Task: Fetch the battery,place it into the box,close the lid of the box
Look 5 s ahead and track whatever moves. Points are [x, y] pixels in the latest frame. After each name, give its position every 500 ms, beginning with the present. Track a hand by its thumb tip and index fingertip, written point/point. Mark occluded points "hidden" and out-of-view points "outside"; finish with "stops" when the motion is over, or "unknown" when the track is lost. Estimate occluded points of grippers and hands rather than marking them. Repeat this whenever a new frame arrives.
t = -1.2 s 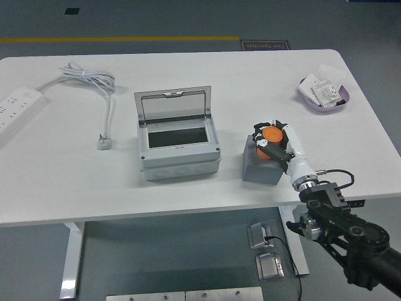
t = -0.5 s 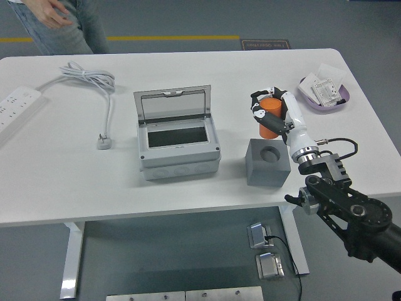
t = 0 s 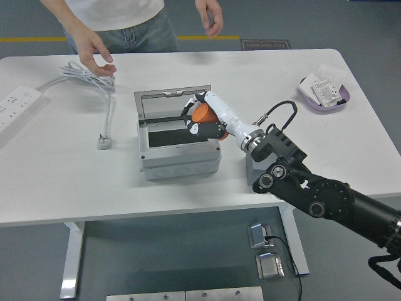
orange cylindrical battery: [210, 121] [193, 119] [186, 120] [186, 124] [188, 127] [190, 130] [186, 142] [185, 146] stops
transparent hinged box lid: [173, 104] [176, 107] [179, 108] [179, 108] [179, 108] [179, 108] [179, 108] [179, 108] [179, 108] [179, 112] [180, 125]
five-fingered robot hand: [187, 120]/[182, 114] [169, 123]/[166, 118] [162, 124]/[158, 118] [161, 126]/[157, 119] [164, 128]/[157, 119] [165, 131]/[158, 114] [171, 128]/[169, 102] [168, 103]/[169, 76] [167, 94]/[170, 69] [174, 105]/[178, 83] [180, 124]/[182, 102]
human hand on the left: [112, 61]/[113, 74] [139, 109]/[135, 124] [146, 120]/[142, 132] stops
human hand on the right: [206, 28]/[210, 37] [209, 98]/[217, 111] [209, 111]/[220, 126] [209, 112]/[220, 128] stops

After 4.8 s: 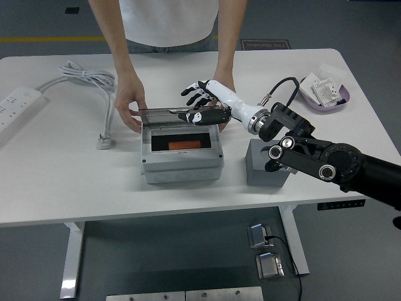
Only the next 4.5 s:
transparent hinged box lid: [180, 117] [181, 137] stops
five-fingered robot hand: [179, 116]/[181, 94] [181, 136]/[182, 115] [219, 129]/[222, 108] [281, 119]/[275, 96] [364, 93]/[347, 84] [389, 87]/[368, 82] [380, 89]/[360, 85] [360, 92]/[343, 87] [354, 92]/[343, 81] [362, 88]/[350, 80]
human hand on the left: [146, 118]/[142, 132] [147, 119]/[142, 132] [51, 68]/[42, 75] outside outside outside outside outside outside outside

